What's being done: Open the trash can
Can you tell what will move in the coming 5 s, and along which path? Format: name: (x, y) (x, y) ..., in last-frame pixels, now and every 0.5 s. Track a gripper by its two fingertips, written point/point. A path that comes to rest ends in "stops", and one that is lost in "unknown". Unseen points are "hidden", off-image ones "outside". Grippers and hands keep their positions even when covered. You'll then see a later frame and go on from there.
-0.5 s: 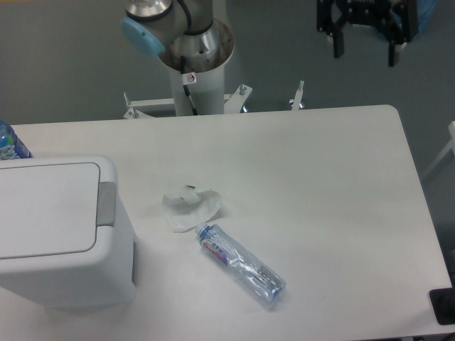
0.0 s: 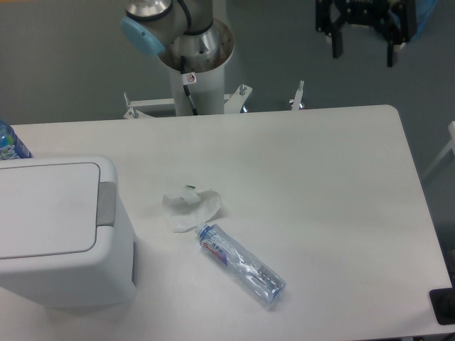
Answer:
gripper: (394, 61)/(342, 55) (378, 72)/(325, 68) (334, 111)/(278, 111) (280, 153)/(222, 157) (227, 184)/(170, 184) (200, 199)/(144, 197) (179, 212)/(122, 211) (174, 210)/(116, 210) (169, 212)/(113, 211) stops

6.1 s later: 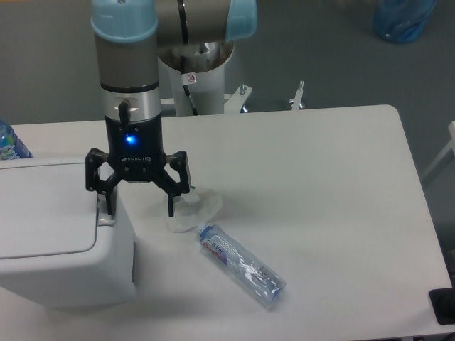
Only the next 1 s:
gripper: (170, 213)/(115, 212) (171, 215)/(116, 213) (235, 199)/(172, 205)

